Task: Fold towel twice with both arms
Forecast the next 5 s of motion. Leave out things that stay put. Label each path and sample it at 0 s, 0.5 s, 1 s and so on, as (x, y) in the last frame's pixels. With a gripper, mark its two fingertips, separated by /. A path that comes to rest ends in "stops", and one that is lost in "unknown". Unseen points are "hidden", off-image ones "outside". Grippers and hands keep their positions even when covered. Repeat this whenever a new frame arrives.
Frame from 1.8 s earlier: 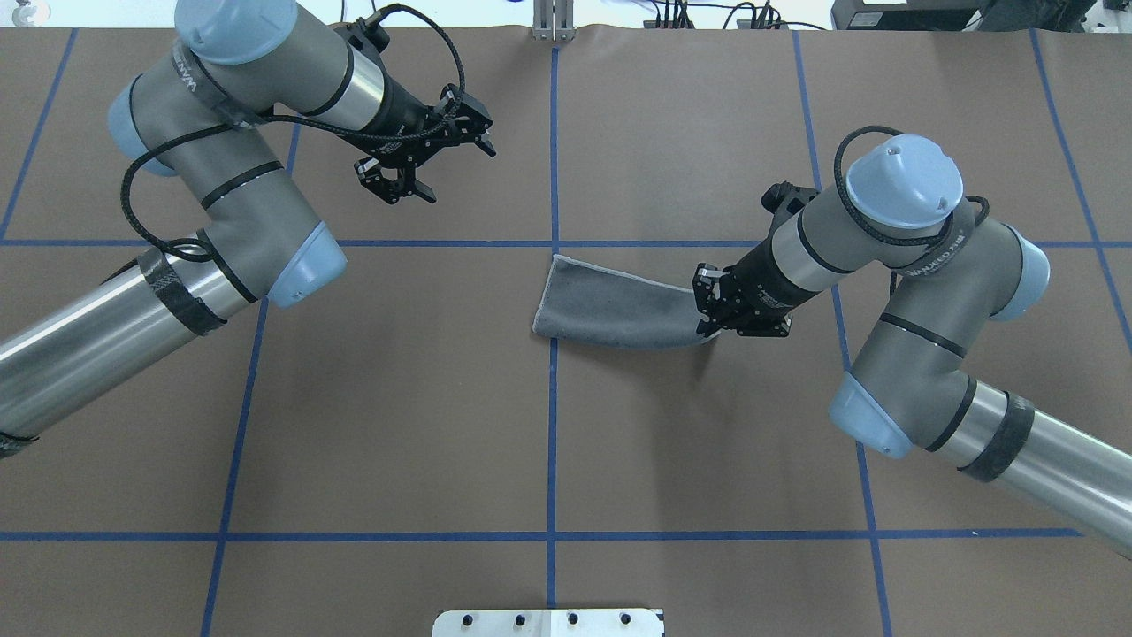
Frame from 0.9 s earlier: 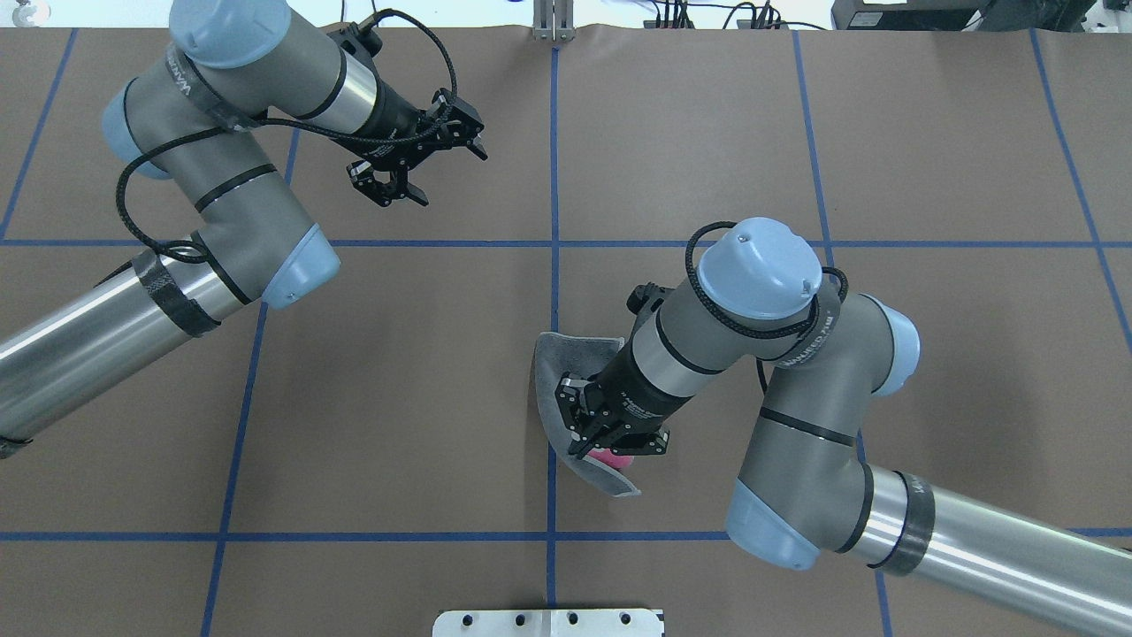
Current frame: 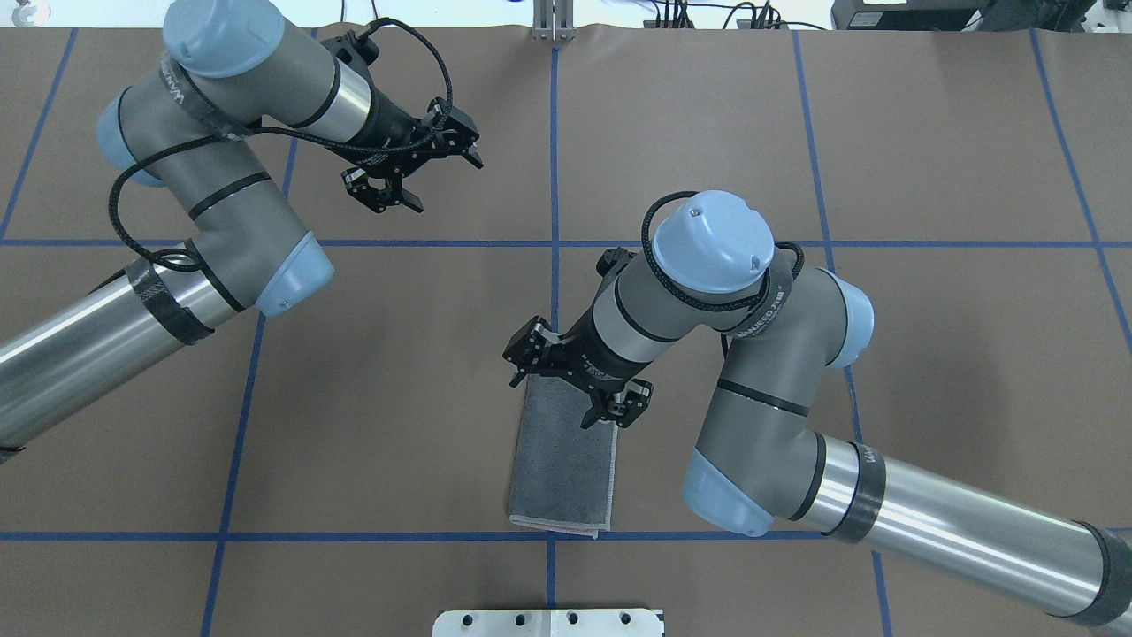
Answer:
grey and pink towel: (568, 434) (568, 434) (568, 434) (568, 434) (568, 434) (568, 434) (568, 434) (568, 434) (569, 433) (575, 421) (581, 404)
robot's left gripper: (423, 207)/(477, 167) (438, 271)/(493, 230) (493, 384)/(548, 344) (491, 474)/(549, 438) (483, 515)/(543, 482) (493, 528)/(546, 498) (506, 529)/(546, 507) (517, 526)/(548, 509) (541, 513)/(542, 513) (571, 498)/(572, 497) (582, 426)/(584, 425)
robot's right gripper: (520, 381)/(582, 418) (621, 257)/(680, 300) (765, 185)/(824, 220) (811, 174)/(870, 203) (811, 173)/(870, 202) (812, 174)/(872, 203) (815, 176)/(874, 205) (816, 176)/(875, 205) (819, 178)/(878, 207) stops

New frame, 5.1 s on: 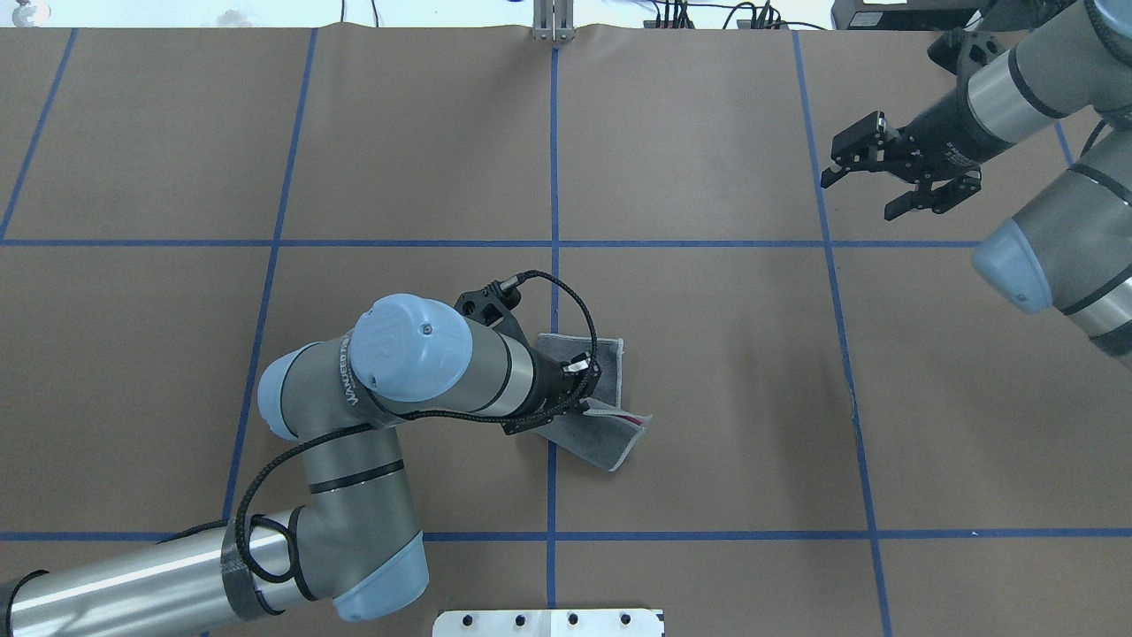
grey and pink towel: (582, 400) (576, 387) (574, 380) (573, 374) (576, 368) stops
robot's left gripper: (582, 407)/(583, 406) (566, 362)/(567, 361) (560, 352)/(561, 351) (563, 339)/(564, 338) (578, 331)/(579, 330) (557, 322)/(580, 301) (539, 316)/(584, 270) (552, 316)/(597, 271) (567, 319)/(612, 272) (580, 321)/(624, 276) (577, 316)/(621, 271)

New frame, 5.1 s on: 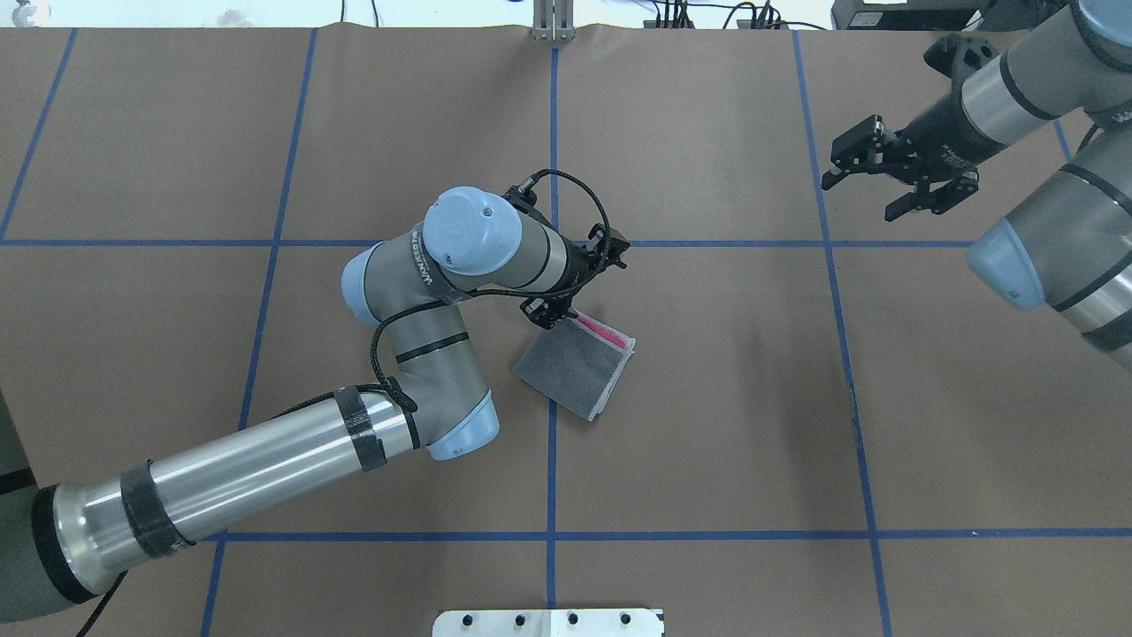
robot's left gripper: (576, 312)/(620, 267) (561, 270)/(604, 222) (516, 205)/(566, 166) (375, 128)/(438, 118) (207, 35)/(275, 58) (26, 40)/(91, 82) outside outside outside outside outside
robot's right gripper: (825, 187)/(884, 215) (825, 181)/(884, 209) (826, 160)/(884, 184) (851, 151)/(911, 162) (907, 143)/(970, 143) (1003, 140)/(1073, 131) outside outside outside outside outside

